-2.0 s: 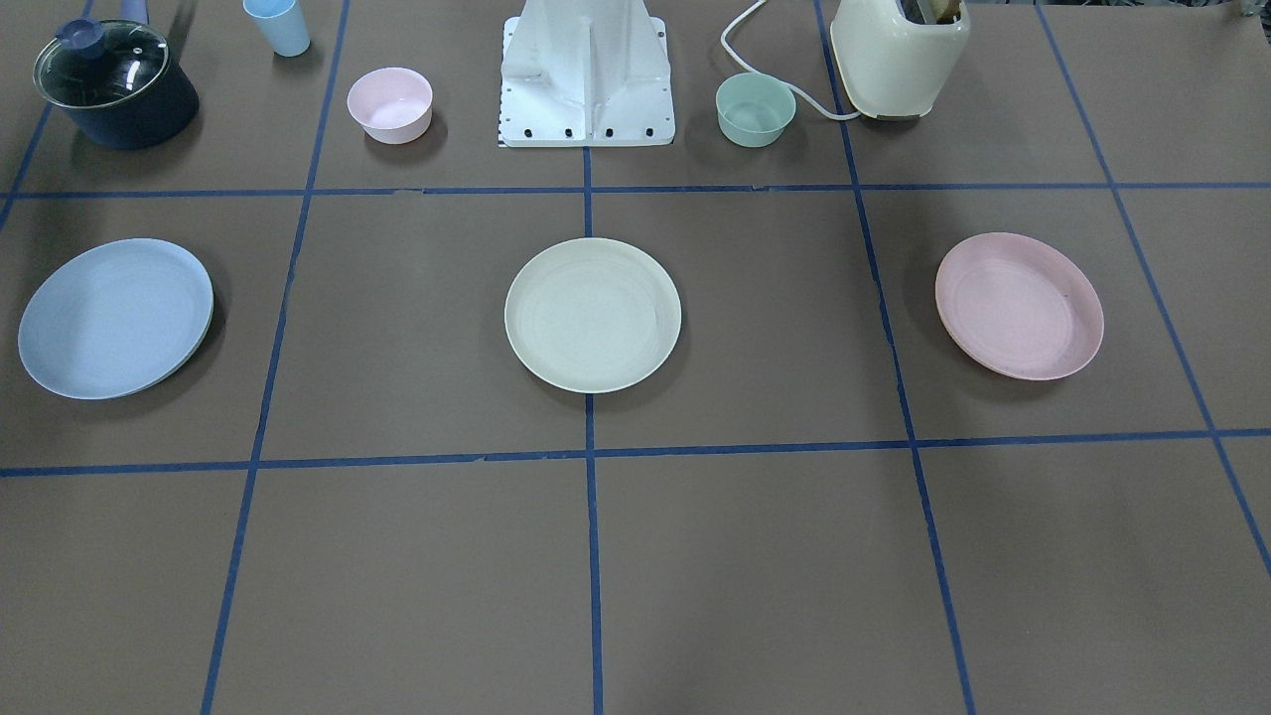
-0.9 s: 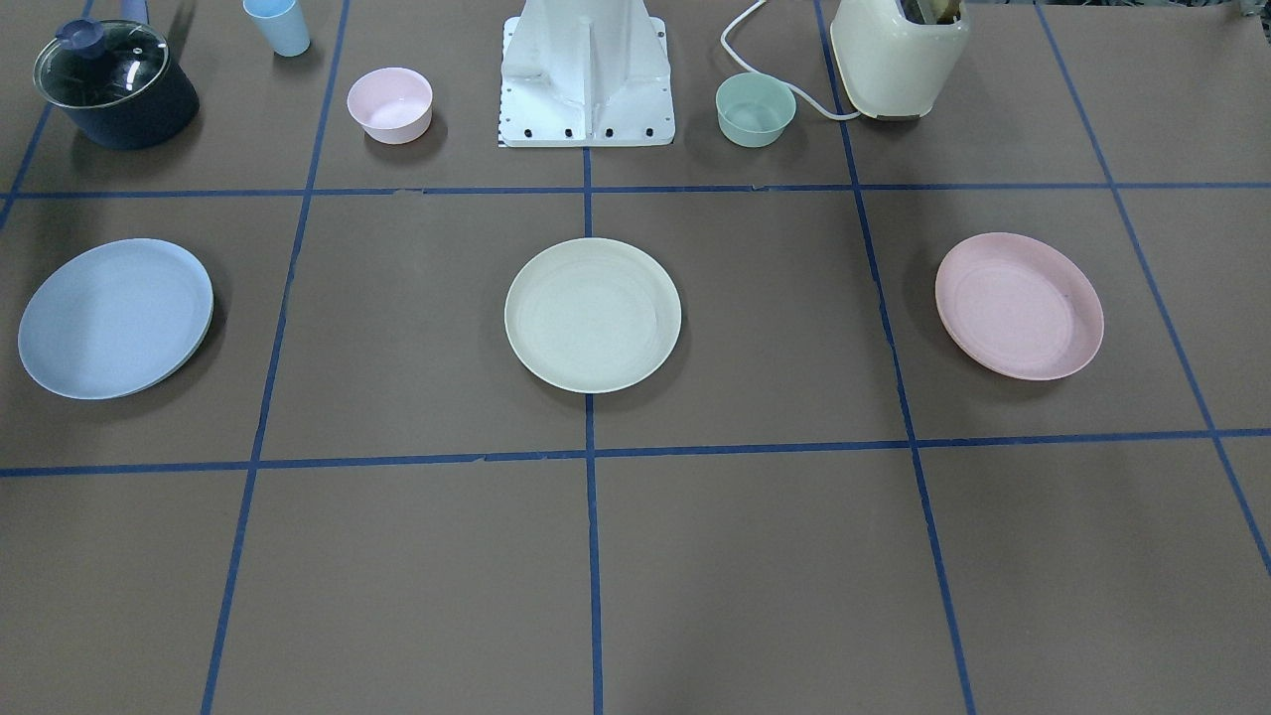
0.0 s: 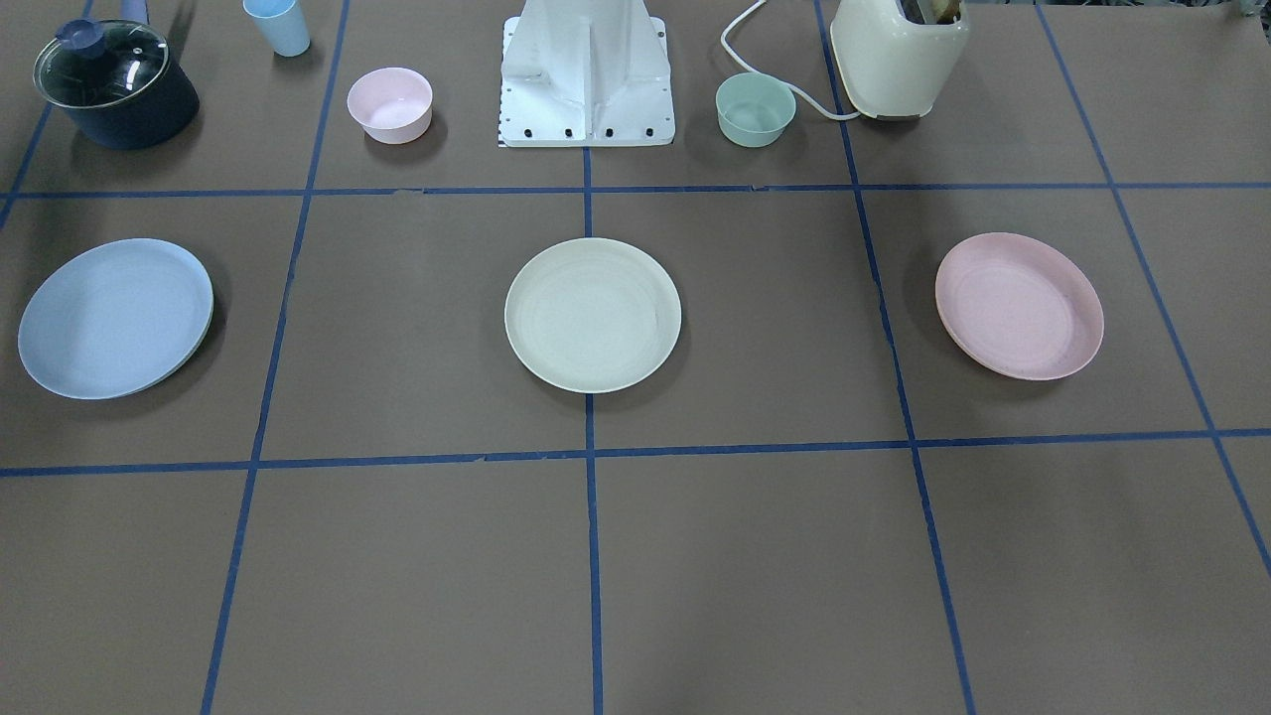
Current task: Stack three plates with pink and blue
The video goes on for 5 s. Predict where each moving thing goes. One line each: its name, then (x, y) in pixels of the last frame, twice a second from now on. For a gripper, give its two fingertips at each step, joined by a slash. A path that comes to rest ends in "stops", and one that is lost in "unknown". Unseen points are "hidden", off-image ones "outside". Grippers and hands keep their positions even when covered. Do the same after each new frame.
pink plate: (1019, 306) (1019, 306) (1019, 306) (1019, 306) (1019, 306) (1019, 306) (1019, 306) (955, 296) (768, 276) (669, 274) (595, 278)
robot's left gripper: outside outside outside outside/(1206, 265) (1181, 286)/(1117, 271) (1127, 293)/(1071, 280) (1103, 302)/(1068, 293) (1042, 294)/(1038, 293) (857, 272)/(854, 272) (705, 254)/(702, 254) (684, 268)/(679, 267)

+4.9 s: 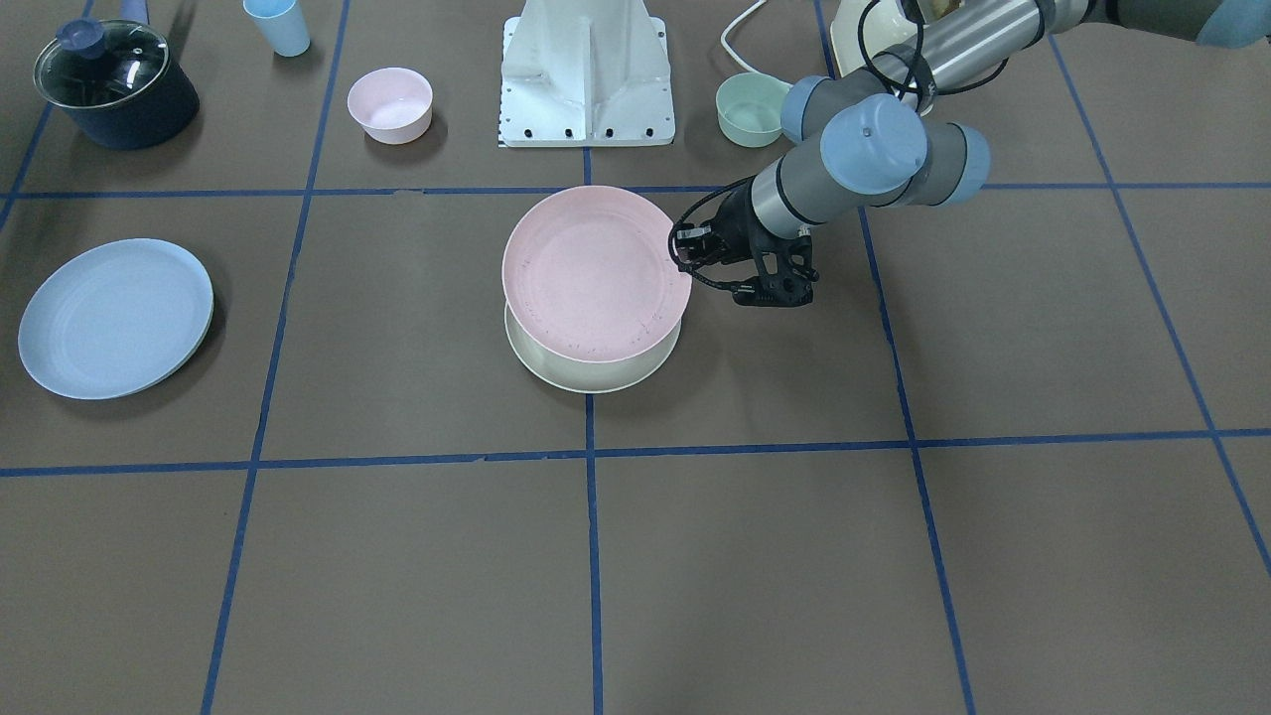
pink plate: (596, 274) (594, 293) (592, 311) stops
blue plate: (115, 318) (115, 318) (115, 318) (115, 318) (117, 323) (119, 327) (150, 321) (244, 308) (432, 286) (564, 276) (593, 285)
robot's left gripper: (685, 264)/(681, 264) (694, 269)/(661, 266) (727, 269)/(666, 260) (732, 273)/(671, 263) (733, 274)/(672, 265) (735, 275)/(674, 266) (738, 275)/(678, 267) (787, 277)/(727, 262) (861, 289)/(801, 269) (873, 290)/(813, 271) (876, 290)/(815, 271)
robot's right gripper: outside outside outside (6, 323)/outside (45, 344)/outside (48, 351)/(26, 359) (54, 347)/(50, 349) (141, 319)/(138, 320) (369, 290)/(367, 291) (503, 269)/(500, 269) (515, 277)/(512, 277)

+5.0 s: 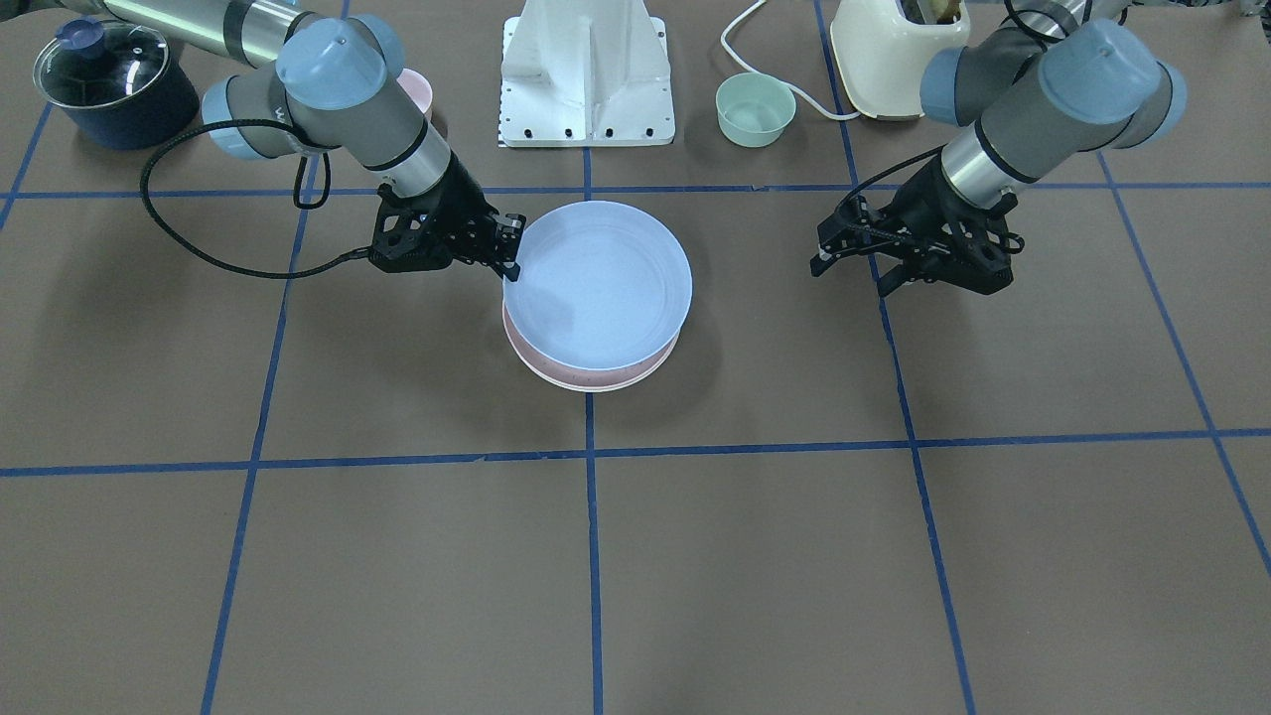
robot's left gripper: (876, 290)/(815, 271) (877, 291)/(817, 272) (954, 306)/(891, 282) (1139, 305)/(1066, 276) outside/(1221, 251) outside/(1265, 237) outside outside outside outside outside
robot's right gripper: (515, 277)/(512, 277) (524, 284)/(487, 286) (393, 322)/(331, 322) (123, 330)/(47, 340) outside outside stops

